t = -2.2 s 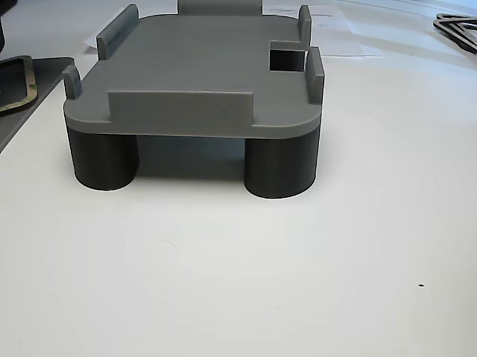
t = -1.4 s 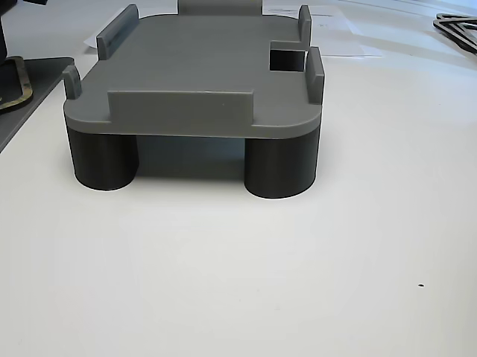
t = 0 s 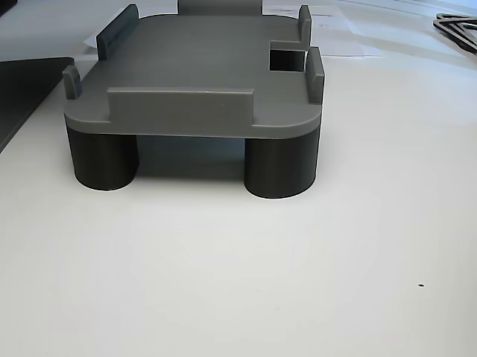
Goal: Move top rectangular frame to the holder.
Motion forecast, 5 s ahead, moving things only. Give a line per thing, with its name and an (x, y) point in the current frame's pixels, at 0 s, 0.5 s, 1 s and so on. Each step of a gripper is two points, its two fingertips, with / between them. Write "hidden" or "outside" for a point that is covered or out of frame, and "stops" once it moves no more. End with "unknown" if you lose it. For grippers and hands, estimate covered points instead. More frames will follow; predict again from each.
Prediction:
rounded rectangular wooden frame: hidden hidden (216, 9) (213, 16) (209, 28) (206, 31) (203, 35) (200, 39) (200, 45) (200, 50) (200, 55)
black robot gripper: outside outside (109, 42)/(126, 36) (105, 49)/(123, 43) (98, 60)/(117, 54) (92, 62)/(114, 56) (86, 65)/(110, 58) (81, 68)/(107, 60) outside outside outside

